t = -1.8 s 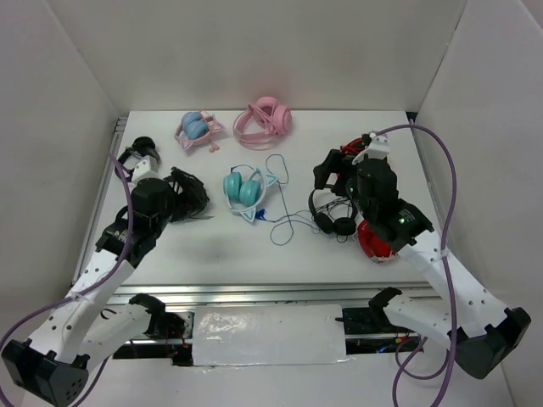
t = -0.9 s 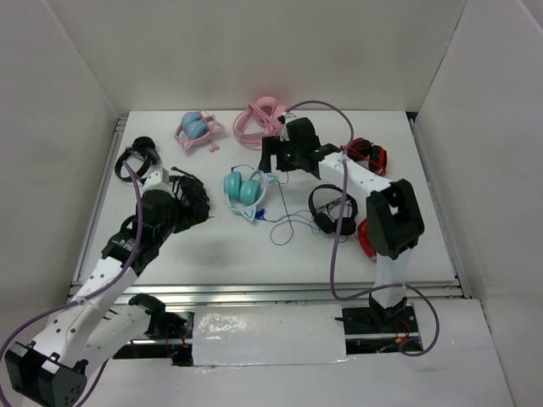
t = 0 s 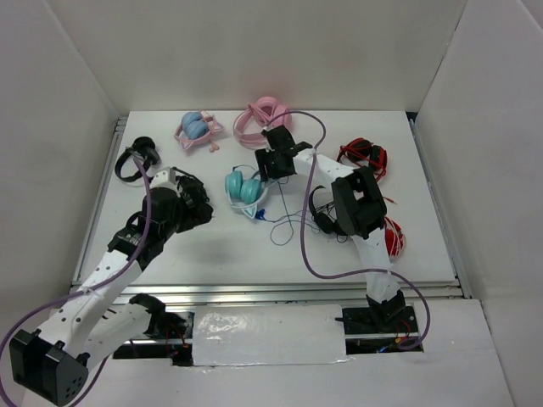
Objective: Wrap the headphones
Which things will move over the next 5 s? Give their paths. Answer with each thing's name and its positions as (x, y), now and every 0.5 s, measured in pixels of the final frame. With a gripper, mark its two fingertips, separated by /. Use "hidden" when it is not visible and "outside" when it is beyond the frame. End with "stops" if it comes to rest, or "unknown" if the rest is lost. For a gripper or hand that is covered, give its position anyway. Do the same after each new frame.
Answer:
teal cat-ear headphones with blue cable: (247, 191) (247, 199) (244, 201) (240, 200) (236, 198) (237, 195) (244, 213) (250, 231) (250, 233) (255, 215) (259, 195)
robot's left gripper: (186, 216)/(211, 208) (195, 215)/(219, 208) (202, 215)/(226, 206) (207, 212)/(226, 205) (215, 206)/(221, 204) (211, 190)/(217, 190) (227, 197)/(233, 200) (243, 211)/(247, 215) (241, 209)/(246, 214) (212, 169)/(241, 178) (206, 208)/(233, 207)
robot's right gripper: (262, 180)/(277, 177) (269, 189)/(274, 188) (266, 194)/(271, 194) (264, 198)/(270, 198) (261, 194)/(267, 194) (251, 186)/(278, 182) (264, 197)/(285, 174) (270, 227)/(275, 196) (258, 220)/(261, 204) (268, 206)/(277, 193) (273, 188)/(285, 176)

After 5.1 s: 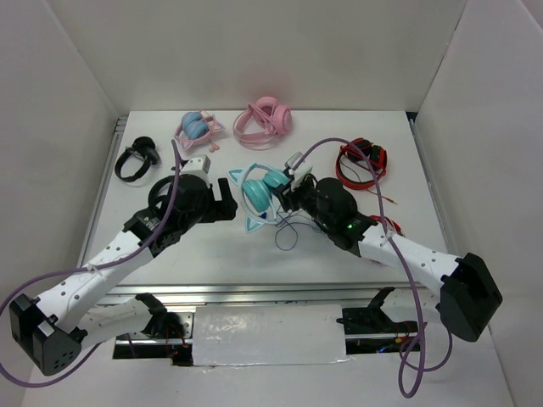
teal cat-ear headphones with blue cable: (259, 193) (261, 193) (258, 192) (248, 191) (238, 191) (233, 174) (238, 135) (241, 115) (232, 117) (260, 189) (272, 210)
robot's left gripper: (209, 205)/(236, 204) (205, 202)/(232, 201) (221, 200)/(247, 198) (224, 197)/(242, 193) (223, 198)/(226, 197) (212, 184)/(216, 183) (223, 120)/(227, 120) (231, 106)/(234, 108) (224, 102)/(227, 105) (258, 170)/(260, 174) (268, 192)/(269, 195)
robot's right gripper: (272, 188)/(284, 177) (275, 188)/(288, 177) (272, 188)/(286, 177) (265, 188)/(280, 180) (247, 192)/(268, 186) (243, 218)/(265, 191) (279, 228)/(295, 203) (250, 212)/(262, 188) (245, 181)/(245, 181) (298, 152)/(298, 152) (299, 122)/(299, 122)

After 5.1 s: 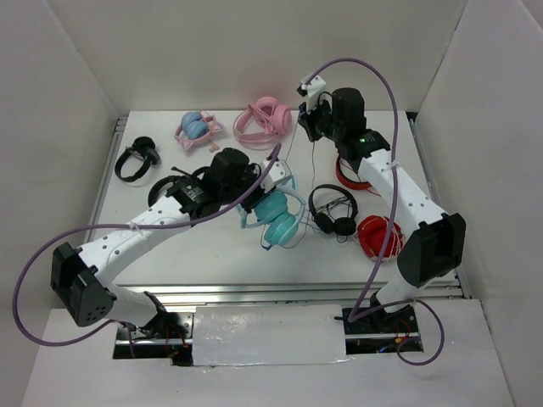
teal cat-ear headphones with blue cable: (273, 212) (267, 201) (249, 169) (253, 135) (263, 125) (261, 153) (282, 206) (291, 202) (292, 196) (276, 194) (270, 207)
robot's left gripper: (267, 192)/(269, 195) (251, 187)/(254, 189) (230, 164)/(234, 165) (229, 127)/(233, 128) (257, 115)/(259, 117) (267, 132)/(268, 135) (287, 185)/(287, 189) (289, 191)/(290, 194) (289, 183)/(290, 185) (269, 181)/(271, 184) (259, 193)/(261, 195)
robot's right gripper: (298, 122)/(298, 122) (301, 142)/(301, 142) (319, 174)/(319, 174) (295, 199)/(295, 199) (263, 198)/(272, 189) (245, 162)/(245, 162) (303, 127)/(303, 127) (311, 131)/(311, 131) (325, 142)/(325, 142) (338, 136)/(338, 136) (348, 95)/(348, 95)

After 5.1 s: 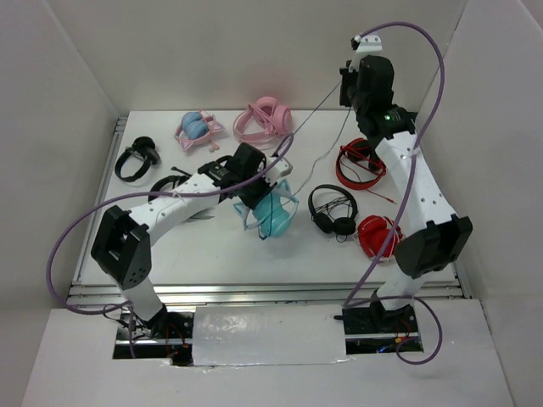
teal cat-ear headphones with blue cable: (269, 210) (270, 230) (264, 220) (237, 168) (212, 116) (224, 107) (257, 159) (304, 219) (291, 193) (273, 159) (255, 128)
robot's left gripper: (261, 201)/(263, 203) (265, 219)/(266, 222) (257, 211)/(259, 213) (226, 167)/(229, 167) (193, 120)/(196, 119) (217, 109)/(220, 109) (263, 148)/(264, 151) (299, 204)/(300, 207) (286, 179)/(288, 182) (261, 161)/(263, 163) (237, 122)/(241, 123)
robot's right gripper: (347, 85)/(347, 85) (351, 78)/(351, 78) (357, 81)/(357, 81) (352, 126)/(352, 126) (323, 201)/(323, 201) (304, 201)/(304, 201) (302, 145)/(302, 145) (315, 114)/(315, 114) (343, 95)/(343, 95) (332, 133)/(332, 133) (300, 173)/(300, 173)

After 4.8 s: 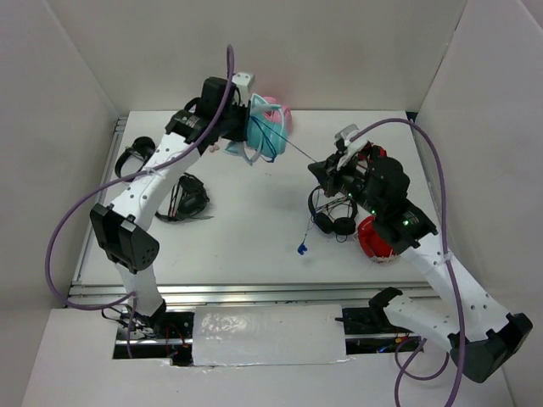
teal cat-ear headphones with blue cable: (263, 132) (242, 120) (242, 113) (233, 109) (223, 108) (213, 104) (207, 102) (217, 116) (287, 189) (313, 211) (316, 199)
robot's left gripper: (244, 129)/(248, 130) (225, 118)/(228, 119) (229, 109)/(233, 110) (225, 106)/(228, 107) (214, 104)/(217, 105) (203, 98)/(206, 99) (197, 96)/(200, 97) (218, 113)/(221, 114) (298, 175)/(299, 179) (310, 193)/(310, 197) (314, 180)/(316, 183)
robot's right gripper: (310, 165)/(310, 165) (278, 178)/(279, 178) (255, 196)/(267, 188) (236, 202)/(251, 191) (270, 191)/(292, 181) (247, 227)/(260, 208) (229, 228)/(229, 228) (252, 182)/(252, 182) (296, 154)/(296, 154) (324, 150)/(324, 150) (342, 152)/(342, 152)

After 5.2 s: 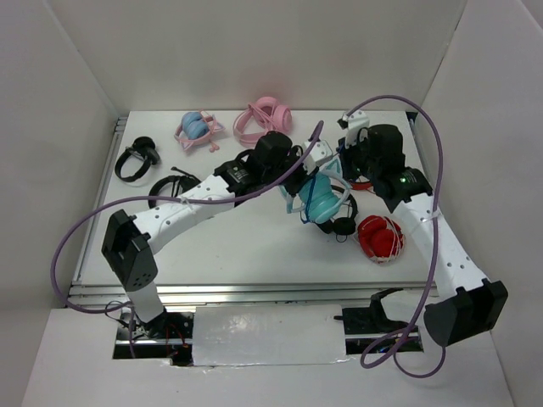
teal cat-ear headphones with blue cable: (316, 194) (309, 196) (290, 180) (270, 163) (267, 168) (264, 174) (257, 182) (262, 180) (260, 169) (271, 170) (271, 170)
robot's left gripper: (311, 179)/(313, 182) (303, 184)/(305, 186) (272, 176)/(275, 177) (259, 163)/(262, 163) (251, 161)/(254, 161) (253, 174)/(256, 174) (245, 188)/(248, 187) (249, 185)/(252, 185) (239, 173)/(254, 171) (228, 174)/(251, 173) (223, 169)/(248, 169)
robot's right gripper: (338, 159)/(338, 159) (346, 171)/(346, 171) (330, 172)/(331, 172) (315, 199)/(315, 199) (288, 199)/(291, 198) (268, 205)/(287, 189) (288, 206)/(311, 189) (302, 203)/(326, 192) (304, 205)/(328, 195) stops

